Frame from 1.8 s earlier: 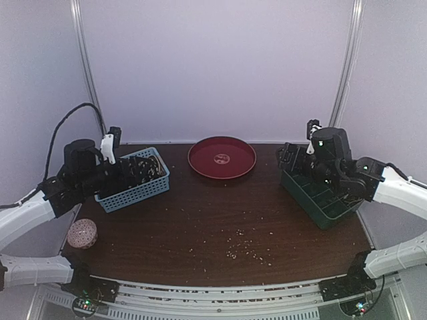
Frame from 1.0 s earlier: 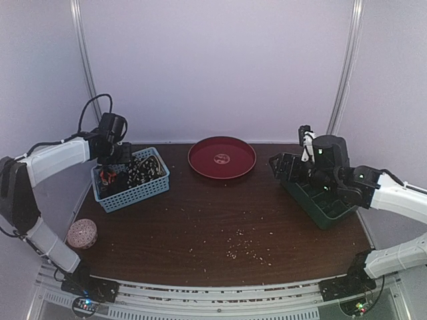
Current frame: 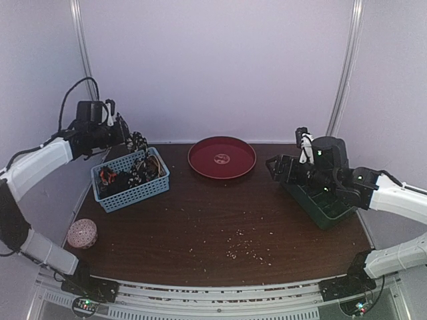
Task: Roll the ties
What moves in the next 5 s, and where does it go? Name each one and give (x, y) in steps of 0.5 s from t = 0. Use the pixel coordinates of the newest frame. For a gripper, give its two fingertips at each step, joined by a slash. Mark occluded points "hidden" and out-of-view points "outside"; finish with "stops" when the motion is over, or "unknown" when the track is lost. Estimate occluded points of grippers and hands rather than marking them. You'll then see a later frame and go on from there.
black floral tie: (139, 163) (134, 145) (162, 168) (173, 171) (202, 193) (230, 212) (242, 214) (248, 213) (250, 213) (241, 215) (231, 217)
left gripper: (131, 136)/(130, 133) (128, 116)/(126, 113) (168, 145)/(166, 141) (188, 143)/(186, 141) (176, 139)/(174, 136) (169, 174)/(168, 170) (180, 182)/(180, 178) (187, 188)/(189, 184) (188, 194)/(191, 191) (163, 198)/(164, 195) (145, 202)/(146, 198)
right gripper: (266, 163)/(267, 159) (238, 160)/(240, 157) (211, 164)/(213, 161) (184, 171)/(187, 167) (229, 183)/(231, 179) (267, 204)/(268, 200) (285, 205)/(287, 201) (296, 200)/(298, 196) (298, 199)/(299, 195) (293, 204)/(294, 200) (286, 205)/(289, 202)

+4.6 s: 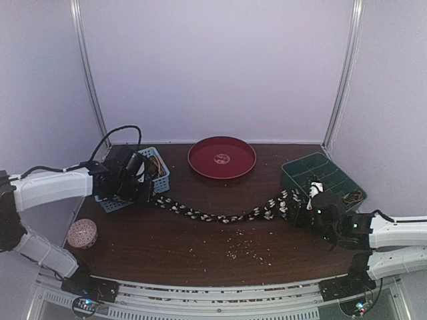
black floral tie: (238, 215) (229, 218) (220, 220) (215, 220) (213, 219) (211, 228) (210, 232) (210, 230) (208, 224) (217, 229) (222, 231)
left gripper: (153, 199)/(153, 196) (142, 203)/(143, 199) (132, 206)/(132, 203) (127, 206)/(127, 202) (125, 203)/(125, 200) (120, 214)/(120, 210) (117, 219)/(117, 216) (117, 219)/(117, 216) (115, 215)/(115, 212) (116, 219)/(116, 215) (120, 217)/(120, 212)
right gripper: (291, 205)/(292, 201) (285, 205)/(288, 202) (278, 205)/(283, 203) (272, 202)/(277, 200) (266, 197)/(270, 194) (283, 206)/(286, 204) (286, 215)/(290, 214) (284, 222)/(287, 221) (292, 222)/(294, 219) (302, 223)/(303, 219) (307, 221)/(308, 217)

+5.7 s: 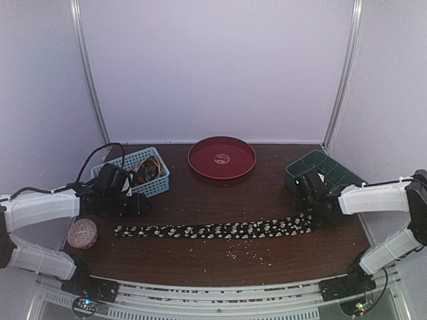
black floral tie: (222, 231) (222, 231) (226, 231) (234, 232) (239, 233) (245, 233) (246, 233) (248, 234) (250, 234) stops
left gripper: (151, 209)/(151, 205) (149, 206)/(149, 202) (133, 208)/(133, 204) (130, 216)/(130, 212) (134, 218)/(134, 215) (138, 220)/(138, 218) (141, 218)/(141, 216) (147, 218)/(147, 216) (158, 219)/(158, 216) (166, 221)/(166, 219) (171, 224)/(171, 221)
right gripper: (307, 217)/(310, 215) (289, 218)/(292, 215) (288, 225)/(291, 223) (281, 225)/(283, 223) (243, 217)/(245, 213) (205, 208)/(206, 204) (165, 219)/(166, 215) (161, 229)/(162, 225) (167, 228)/(168, 224) (168, 226)/(170, 221) (169, 225)/(170, 221)

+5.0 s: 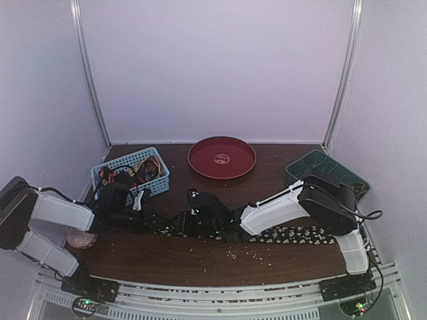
left gripper: (171, 224)/(171, 221) (167, 222)/(167, 219) (165, 223)/(165, 221) (159, 223)/(159, 220) (157, 226)/(157, 223) (159, 226)/(159, 223) (168, 222)/(168, 219) (170, 229)/(170, 226) (165, 223)/(165, 221) (160, 222)/(160, 219) (161, 228)/(161, 225)

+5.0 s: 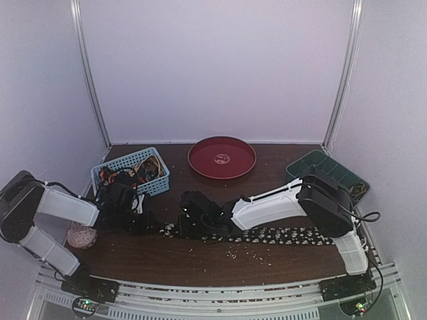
black floral tie: (254, 235) (257, 235) (260, 235) (263, 236) (265, 236) stops
left gripper: (161, 229)/(161, 225) (171, 226)/(171, 223) (178, 224)/(178, 222) (184, 226)/(184, 223) (189, 229)/(189, 226) (193, 231)/(193, 228) (193, 231)/(193, 228) (184, 228)/(184, 226) (182, 231)/(182, 228) (186, 232)/(186, 229) (191, 231)/(191, 228)
right gripper: (173, 231)/(175, 227) (178, 232)/(180, 228) (184, 233)/(185, 229) (191, 229)/(192, 225) (195, 226)/(196, 222) (197, 230)/(199, 226) (198, 233)/(199, 229) (198, 233)/(199, 229) (198, 233)/(199, 229) (199, 233)/(201, 229) (202, 234)/(203, 230)

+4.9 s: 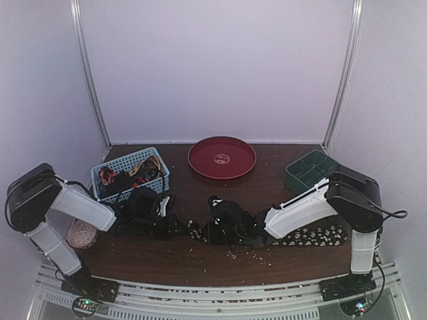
black floral tie: (267, 236) (270, 236) (272, 236) (274, 236) stops
left gripper: (189, 231)/(189, 229) (197, 229)/(197, 227) (203, 229)/(203, 226) (210, 228)/(210, 226) (214, 230)/(214, 228) (211, 230)/(211, 227) (210, 227)/(210, 225) (209, 224)/(209, 222) (207, 229)/(207, 226) (202, 235)/(202, 232) (209, 234)/(209, 232)
right gripper: (201, 234)/(202, 230) (206, 233)/(208, 229) (213, 230)/(214, 226) (217, 223)/(219, 219) (220, 223)/(221, 219) (220, 230)/(221, 226) (219, 232)/(221, 228) (219, 231)/(220, 227) (218, 231)/(220, 227) (220, 234)/(221, 230) (223, 234)/(224, 230)

